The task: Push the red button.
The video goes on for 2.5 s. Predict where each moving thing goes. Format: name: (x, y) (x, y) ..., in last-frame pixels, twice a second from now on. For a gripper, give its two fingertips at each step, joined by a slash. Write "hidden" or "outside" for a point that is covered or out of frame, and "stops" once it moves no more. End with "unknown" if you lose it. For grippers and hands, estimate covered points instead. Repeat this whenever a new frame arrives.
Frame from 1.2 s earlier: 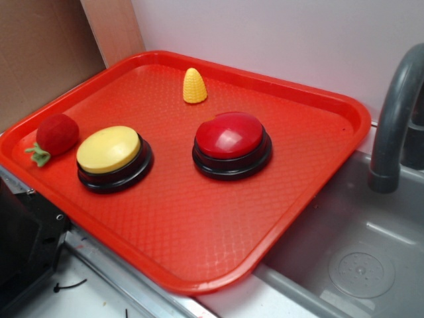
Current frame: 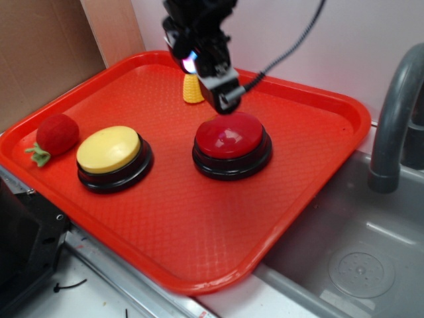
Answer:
robot's right gripper: (197, 72)/(225, 101) (213, 120)/(234, 151) (205, 121)/(227, 150) (193, 93)/(218, 118) (186, 78)/(214, 104) (179, 69)/(207, 92)

